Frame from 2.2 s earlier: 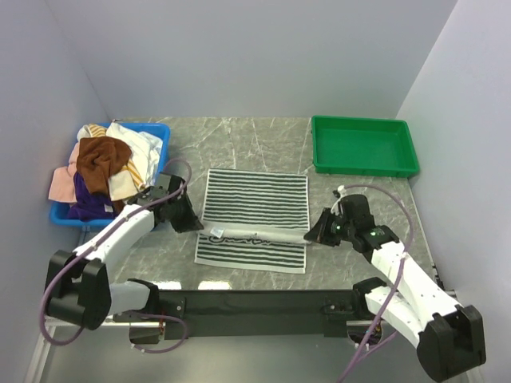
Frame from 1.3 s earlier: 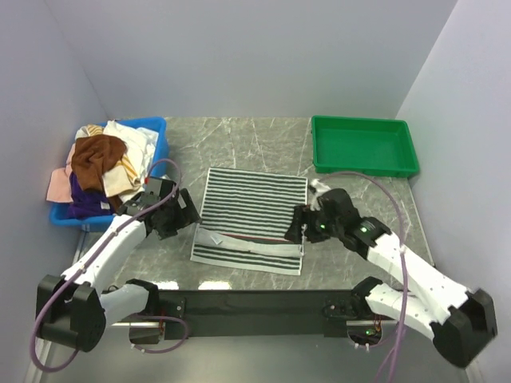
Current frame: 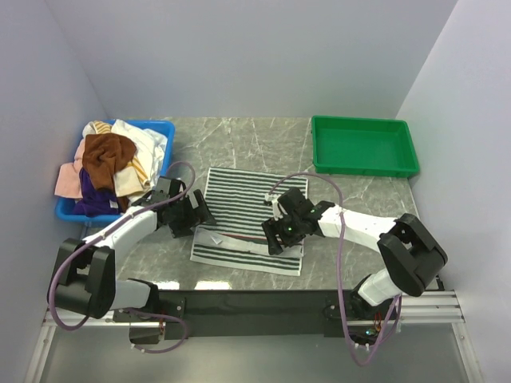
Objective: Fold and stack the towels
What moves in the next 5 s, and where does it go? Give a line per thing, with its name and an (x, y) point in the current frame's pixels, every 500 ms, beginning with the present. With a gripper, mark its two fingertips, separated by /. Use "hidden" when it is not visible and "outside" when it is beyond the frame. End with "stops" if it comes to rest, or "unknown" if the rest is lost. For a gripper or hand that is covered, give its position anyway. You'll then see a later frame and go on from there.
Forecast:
robot's left gripper: (194, 232)/(215, 221) (199, 228)/(221, 218) (200, 206)/(222, 199) (189, 204)/(212, 197) (179, 223)/(198, 214) (179, 235)/(195, 225) (184, 230)/(200, 220) (209, 236)/(215, 234) (211, 249)/(213, 248) (203, 244)/(217, 237) (213, 174)/(223, 167)
robot's right gripper: (269, 253)/(283, 244) (269, 265)/(277, 261) (269, 276)/(275, 270) (230, 241)/(234, 238) (210, 254)/(210, 253) (209, 264)/(211, 262) (234, 260)/(238, 257) (279, 253)/(283, 252) (289, 261)/(292, 261) (292, 234)/(299, 236) (279, 169)/(284, 172)

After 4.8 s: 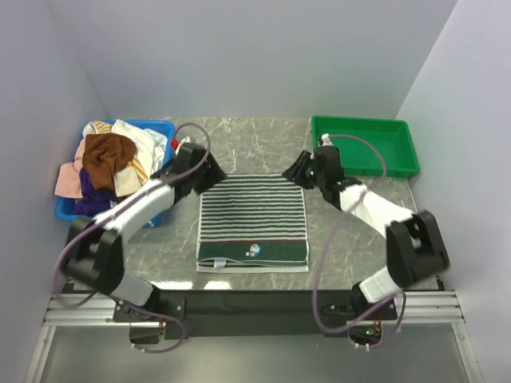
robot's left gripper: (212, 185)/(226, 176) (211, 180)/(219, 175) (200, 177)/(220, 167) (187, 154)/(213, 153) (187, 160)/(212, 161) (188, 161)/(213, 162) (192, 165)/(215, 168) (200, 172)/(215, 176) (204, 171)/(215, 175) (205, 174)/(215, 177) (211, 176)/(212, 176)
robot's right gripper: (282, 174)/(288, 177) (284, 173)/(288, 176) (290, 168)/(297, 170) (282, 155)/(293, 148) (285, 175)/(292, 169) (287, 178)/(291, 174) (292, 178)/(292, 178) stops

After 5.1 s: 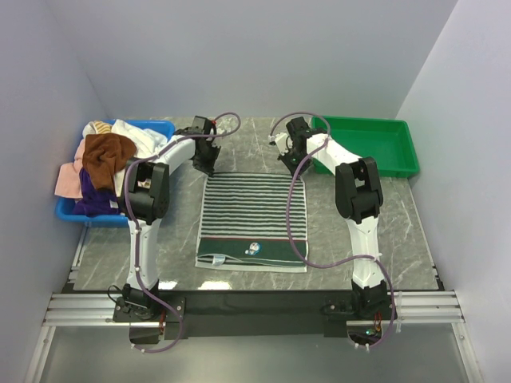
green and white striped towel: (253, 221) (255, 208) (259, 185) (259, 189) (259, 195) (259, 199) (259, 201) (259, 201) (259, 202) stops
robot's left gripper: (212, 175)/(212, 175) (210, 164)/(210, 164) (210, 141)/(210, 141) (209, 148)/(209, 148) (209, 165)/(209, 165) (210, 183)/(210, 183) (211, 202)/(211, 202) (212, 207)/(212, 207) (210, 201)/(210, 201) (210, 213)/(210, 213) (191, 216)/(215, 210)
robot's right gripper: (294, 179)/(294, 179) (294, 162)/(294, 162) (298, 137)/(298, 137) (302, 149)/(302, 149) (304, 167)/(304, 167) (307, 180)/(307, 180) (307, 194)/(307, 194) (307, 199)/(307, 199) (309, 195)/(309, 195) (309, 205)/(309, 205) (309, 213)/(320, 212)

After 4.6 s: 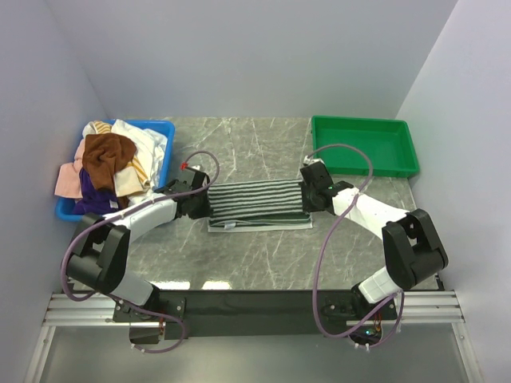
green and white striped towel: (259, 206) (259, 206) (259, 206) (259, 207) (255, 207) (248, 208) (236, 209) (236, 209) (236, 209) (234, 207) (233, 206)
robot's left gripper: (210, 214)/(210, 213) (195, 210)/(221, 204) (223, 205)/(235, 202) (215, 222)/(219, 220) (208, 219)/(214, 217) (198, 217)/(213, 210) (222, 191)/(249, 191) (275, 222)/(295, 236) (280, 226)/(285, 230) (273, 219)/(273, 219) (277, 218)/(277, 218)
robot's right gripper: (309, 207)/(309, 207) (305, 204)/(318, 204) (296, 207)/(304, 209) (300, 218)/(305, 221) (299, 216)/(304, 219) (301, 223)/(304, 225) (310, 202)/(330, 209) (320, 208)/(341, 217) (316, 213)/(336, 222) (298, 203)/(311, 217) (277, 195)/(284, 212)

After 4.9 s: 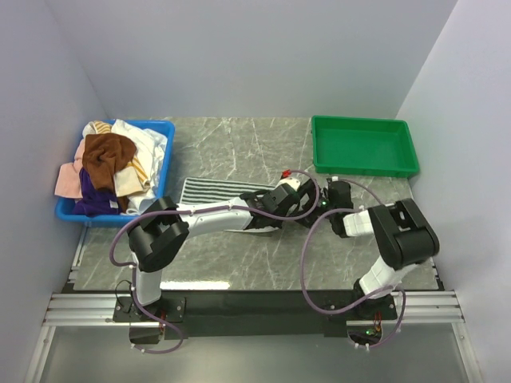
green and white striped towel: (232, 206) (237, 204) (245, 200) (275, 163) (311, 140) (329, 140) (344, 140) (358, 146) (362, 148) stops
robot's left gripper: (276, 217)/(276, 217) (280, 215)/(280, 215) (272, 206)/(295, 214) (219, 178)/(245, 178) (183, 181)/(210, 179) (181, 186)/(207, 184) stops
robot's right gripper: (281, 198)/(289, 214) (268, 202)/(273, 210) (275, 191)/(276, 192) (299, 144)/(300, 144) (341, 121)/(341, 121) (361, 132)/(362, 132) (376, 134)/(376, 134) (382, 139)/(383, 139) (387, 139)/(391, 139) (383, 136)/(400, 135) (338, 135)/(341, 136)

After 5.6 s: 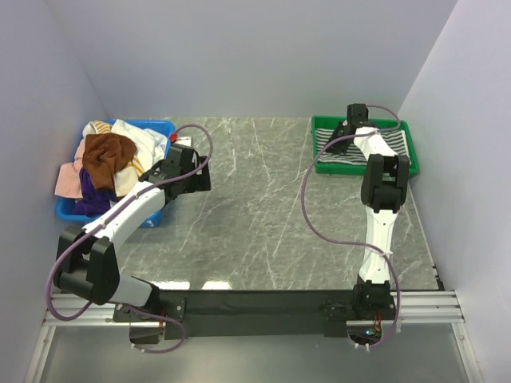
brown towel: (106, 159) (106, 159) (106, 159) (106, 157) (106, 156) (110, 139) (141, 96) (234, 124) (246, 170) (240, 183) (240, 183)
robot's left gripper: (180, 186)/(207, 184) (180, 185)/(206, 182) (128, 162)/(154, 148) (104, 157)/(125, 143) (106, 150)/(109, 148) (98, 105)/(98, 105) (118, 31)/(118, 31) (211, 66)/(211, 66) (243, 116)/(258, 114) (208, 160)/(230, 156) (196, 209)/(212, 205)
robot's right gripper: (322, 149)/(325, 151) (324, 137)/(334, 144) (311, 135)/(332, 140) (285, 184)/(305, 184) (286, 186)/(306, 186) (285, 186)/(305, 186) (294, 181)/(315, 180) (314, 176)/(336, 176) (305, 185)/(326, 185) (280, 210)/(293, 208) (255, 221)/(266, 218)

